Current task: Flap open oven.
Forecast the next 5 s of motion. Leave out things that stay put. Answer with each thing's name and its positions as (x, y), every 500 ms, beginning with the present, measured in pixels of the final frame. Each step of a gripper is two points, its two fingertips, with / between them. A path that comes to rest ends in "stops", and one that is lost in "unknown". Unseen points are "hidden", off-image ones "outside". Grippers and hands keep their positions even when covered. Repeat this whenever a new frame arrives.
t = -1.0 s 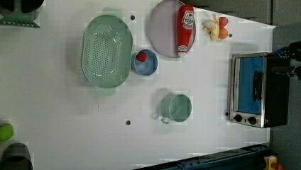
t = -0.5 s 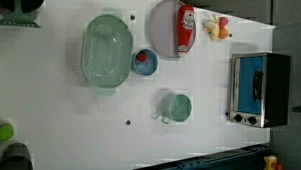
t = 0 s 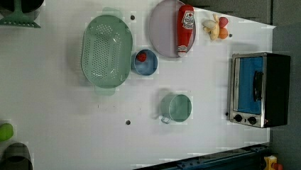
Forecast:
blue oven door with black handle: (250, 85) (250, 85) (250, 85) (250, 85) (250, 85) (250, 85) (249, 85) (244, 85) (233, 85) (226, 85) (225, 85)
robot gripper: outside (283, 110)/(285, 112) (287, 98)/(289, 99) (277, 89)/(279, 90) (264, 89)/(267, 90) (258, 88)/(261, 88) (253, 86)/(256, 87) (243, 84)/(246, 85) (220, 85)/(223, 85) (213, 84)/(216, 84) (212, 81)/(215, 82)

